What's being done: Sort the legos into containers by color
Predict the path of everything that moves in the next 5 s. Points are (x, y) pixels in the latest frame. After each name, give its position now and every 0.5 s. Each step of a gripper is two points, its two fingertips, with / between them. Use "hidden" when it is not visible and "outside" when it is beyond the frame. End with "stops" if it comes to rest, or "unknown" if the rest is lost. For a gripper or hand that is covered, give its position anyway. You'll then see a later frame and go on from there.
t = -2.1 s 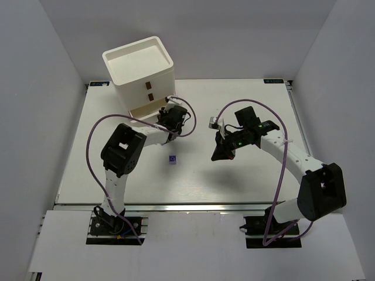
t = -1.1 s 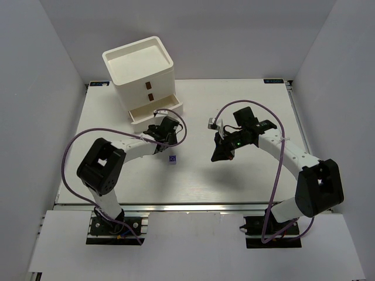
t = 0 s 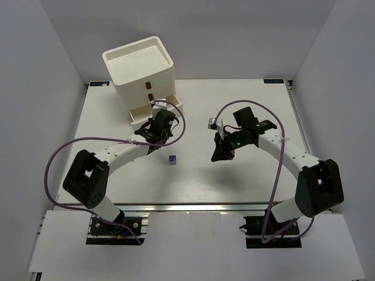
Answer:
robot's left gripper: (163, 129)/(163, 129) (158, 139)/(173, 139) (162, 135)/(176, 135) (164, 133)/(170, 133) (165, 125)/(172, 125) (152, 110)/(159, 111) (140, 104)/(152, 105) (143, 121)/(153, 122) (126, 141)/(144, 143) (120, 144)/(138, 146) (119, 145)/(138, 146)
robot's right gripper: (211, 160)/(211, 160) (211, 160)/(211, 160) (211, 160)/(211, 160) (211, 160)/(211, 160) (211, 160)/(211, 160) (211, 160)/(211, 160) (211, 163)/(212, 160) (206, 183)/(202, 167) (178, 168)/(178, 152) (172, 166)/(173, 152) (171, 160)/(171, 154)

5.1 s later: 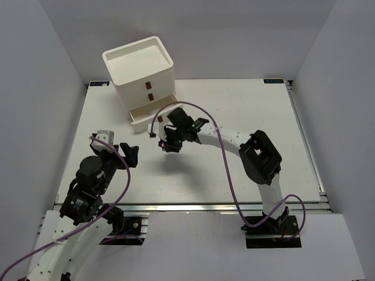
white drawer with brown handle: (155, 112) (155, 112) (155, 112) (155, 112) (155, 112) (155, 112) (153, 108) (151, 103) (149, 101) stops
robot's left gripper: (119, 145)/(137, 146) (118, 145)/(137, 146) (118, 145)/(137, 146) (119, 145)/(137, 146) (150, 144)/(151, 144) (158, 134)/(160, 134) (155, 120)/(157, 121) (147, 115)/(152, 117) (142, 111)/(148, 114) (149, 120)/(150, 120) (152, 130)/(167, 139)
robot's right gripper: (166, 150)/(166, 144) (152, 108)/(154, 102) (153, 105)/(156, 100) (153, 106)/(158, 98) (181, 132)/(182, 129) (211, 155)/(211, 155) (212, 151)/(212, 151) (211, 152)/(211, 152) (211, 154)/(211, 154) (210, 157)/(212, 151) (209, 154)/(218, 141)

